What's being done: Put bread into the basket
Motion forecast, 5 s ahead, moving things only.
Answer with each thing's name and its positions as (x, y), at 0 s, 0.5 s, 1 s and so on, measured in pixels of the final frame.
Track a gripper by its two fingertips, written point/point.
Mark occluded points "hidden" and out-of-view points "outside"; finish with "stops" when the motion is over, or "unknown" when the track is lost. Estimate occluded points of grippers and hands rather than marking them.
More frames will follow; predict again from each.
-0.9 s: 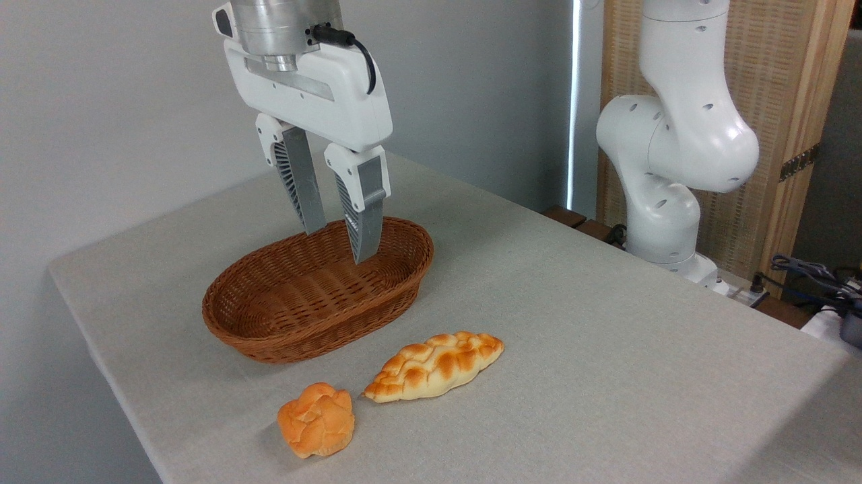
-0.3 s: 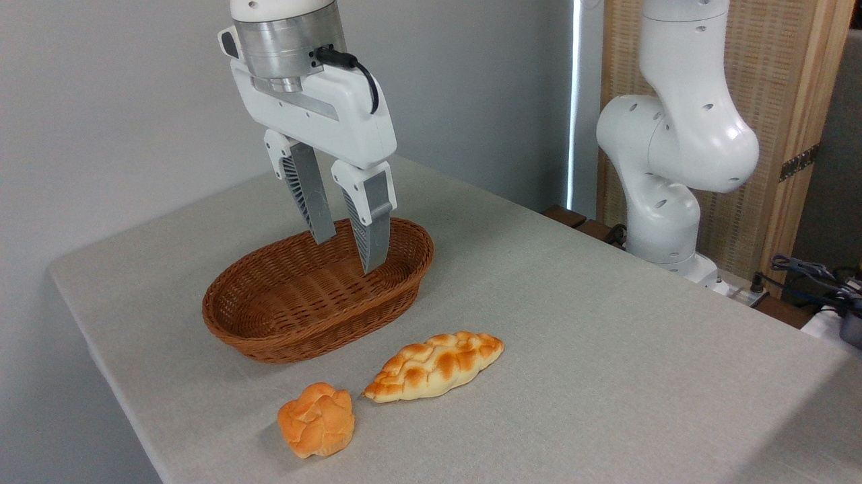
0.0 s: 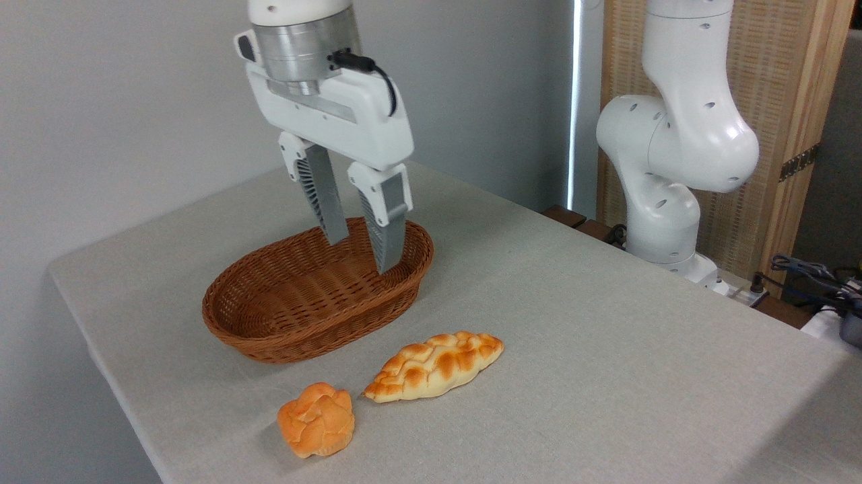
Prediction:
long braided bread: (434, 367) (434, 367) (434, 367) (434, 367) (434, 367) (430, 368) (430, 368) (415, 335) (381, 289) (331, 263) (305, 273)
robot gripper: (339, 241)/(388, 270) (408, 258)/(459, 286) (443, 294)/(475, 331) (442, 316)/(467, 355) (437, 337)/(459, 375) (428, 347)/(448, 383) (430, 355)/(445, 381) (418, 322)/(433, 344) (385, 276)/(403, 295) (335, 250)/(353, 268) (307, 260)/(325, 278)

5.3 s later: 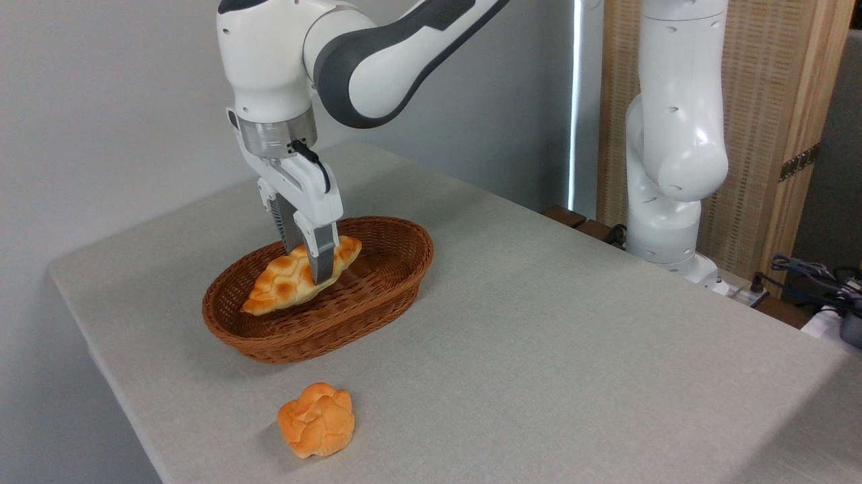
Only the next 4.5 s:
long braided bread: (302, 276) (311, 289) (317, 298) stops
robot gripper: (303, 263)/(322, 281) (292, 255)/(319, 279) (271, 238)/(305, 270) (276, 233)/(316, 265) (300, 237)/(346, 266) (324, 240)/(376, 266) (325, 242)/(379, 268) (321, 242)/(375, 269) stops

